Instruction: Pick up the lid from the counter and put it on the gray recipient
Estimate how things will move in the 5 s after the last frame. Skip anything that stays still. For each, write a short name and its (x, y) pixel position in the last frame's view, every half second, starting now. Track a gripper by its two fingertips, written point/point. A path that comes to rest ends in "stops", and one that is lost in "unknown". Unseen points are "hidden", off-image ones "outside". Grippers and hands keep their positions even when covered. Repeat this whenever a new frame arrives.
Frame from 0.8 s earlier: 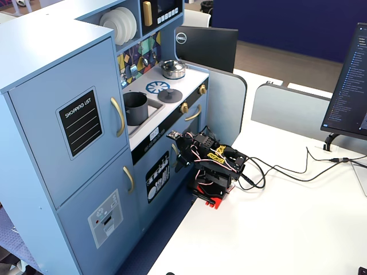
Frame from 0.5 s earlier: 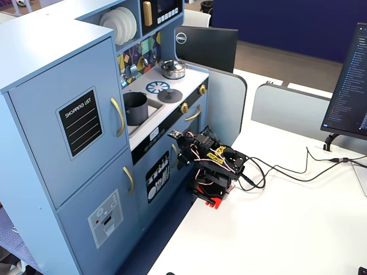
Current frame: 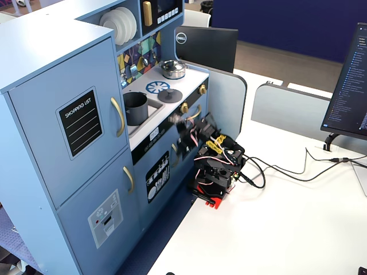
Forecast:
gray lid with knob: (170, 96) (170, 96) (170, 96) (170, 96) (170, 96) (170, 97) (171, 96) (160, 82) (144, 87) (137, 94) (135, 97)
black robot gripper: (177, 160)/(183, 160) (173, 111)/(178, 110) (170, 103)/(180, 102) (167, 96)/(178, 95) (164, 95)/(174, 92) (163, 95)/(173, 91) (168, 93)/(172, 91) (158, 79)/(161, 78) (141, 85)/(145, 82) (133, 91)/(137, 88) (131, 95)/(135, 92)

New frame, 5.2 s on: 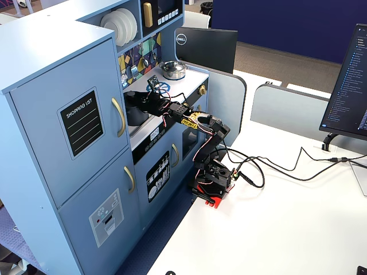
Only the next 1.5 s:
black robot gripper: (130, 96)/(134, 93) (128, 99)/(136, 93) (142, 112)/(151, 103) (169, 153)/(176, 150)

